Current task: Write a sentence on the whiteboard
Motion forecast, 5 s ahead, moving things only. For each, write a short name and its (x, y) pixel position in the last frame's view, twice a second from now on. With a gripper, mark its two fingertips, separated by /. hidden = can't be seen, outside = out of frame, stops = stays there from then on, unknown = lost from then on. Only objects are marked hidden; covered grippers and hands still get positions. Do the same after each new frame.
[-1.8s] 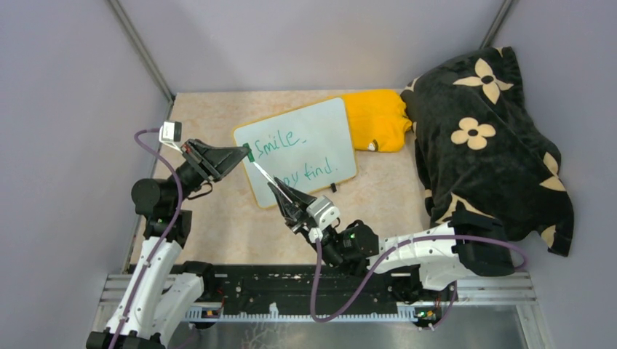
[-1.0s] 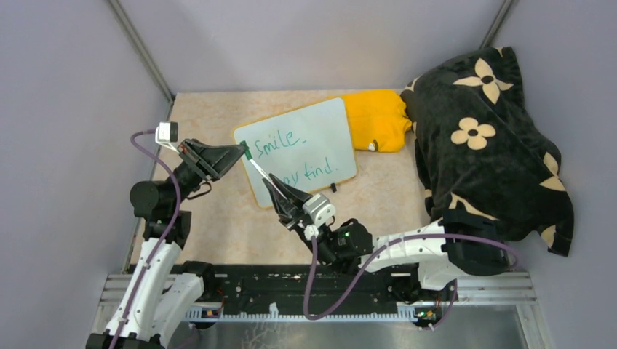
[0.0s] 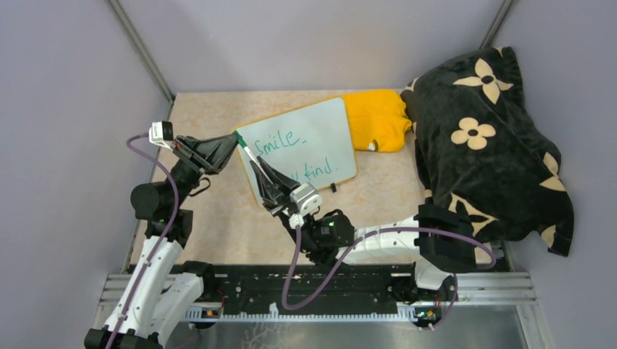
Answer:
green marker cap: (240, 140) (237, 135) (240, 133) (247, 136) (245, 141) (244, 143) (238, 137) (243, 132) (244, 145) (238, 150) (235, 158)
robot's left gripper: (240, 136)/(238, 136) (238, 132)/(237, 132) (248, 144)/(244, 144) (245, 139)/(237, 141) (248, 130)/(246, 130) (247, 133)/(247, 133) (243, 129)/(243, 129) (258, 145)/(252, 145) (258, 148)/(255, 149) (260, 152)/(259, 153) (258, 153)/(258, 153)
robot's right gripper: (253, 158)/(256, 156) (250, 153)/(254, 151) (254, 152)/(257, 150) (263, 154)/(266, 152) (260, 158)/(263, 155) (259, 159)/(262, 157) (251, 155)/(254, 153) (254, 151)/(257, 149) (261, 162)/(264, 160) (256, 168)/(259, 166) (250, 195)/(273, 165)

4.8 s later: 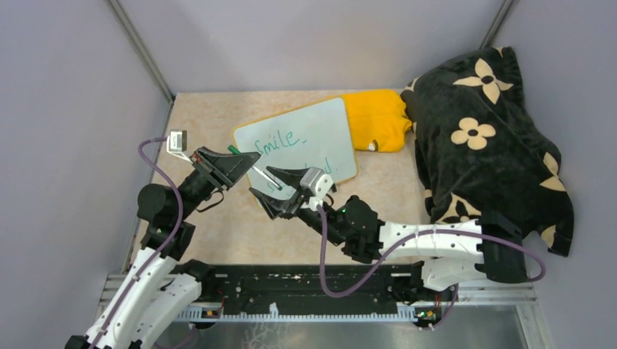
white marker pen: (255, 168) (247, 185) (238, 202) (227, 211) (231, 212) (237, 213) (238, 212) (239, 211) (241, 212) (244, 212) (246, 212)
green marker cap: (236, 152) (233, 170) (229, 188) (220, 199) (225, 199) (231, 199) (232, 199) (233, 199) (236, 199) (239, 199) (241, 199)
robot's left gripper: (258, 153)/(258, 153) (247, 162)/(248, 162) (238, 191)/(241, 190) (223, 202)/(226, 200) (233, 209)/(235, 207) (234, 207)/(238, 205) (234, 207)/(240, 204) (234, 206)/(240, 203) (238, 206)/(240, 205) (243, 206)/(244, 205) (244, 206)/(248, 204)
robot's right gripper: (250, 187)/(266, 167) (285, 204)/(308, 173) (328, 209)/(356, 191) (331, 207)/(360, 192) stops

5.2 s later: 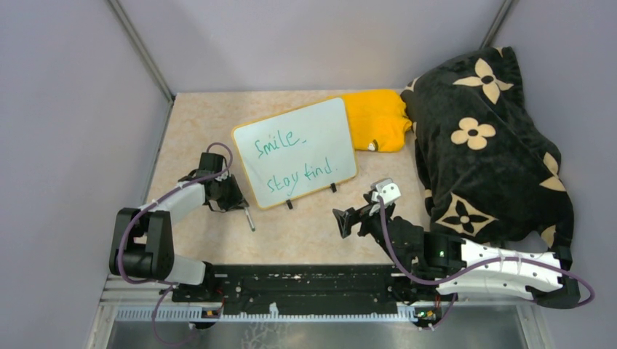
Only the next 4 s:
robot's left gripper: (244, 206)/(248, 204) (242, 207)/(249, 203) (237, 204)/(248, 199) (218, 193)/(236, 184) (207, 195)/(230, 179) (199, 181)/(224, 170) (206, 129)/(236, 124) (217, 86)/(250, 92) (257, 87)/(288, 101)
robot's right gripper: (334, 208)/(363, 194) (334, 208)/(363, 195) (335, 209)/(364, 195) (331, 197)/(363, 184) (332, 161)/(364, 161) (357, 141)/(386, 150) (367, 122)/(400, 131) (351, 136)/(390, 130) (356, 149)/(393, 141)

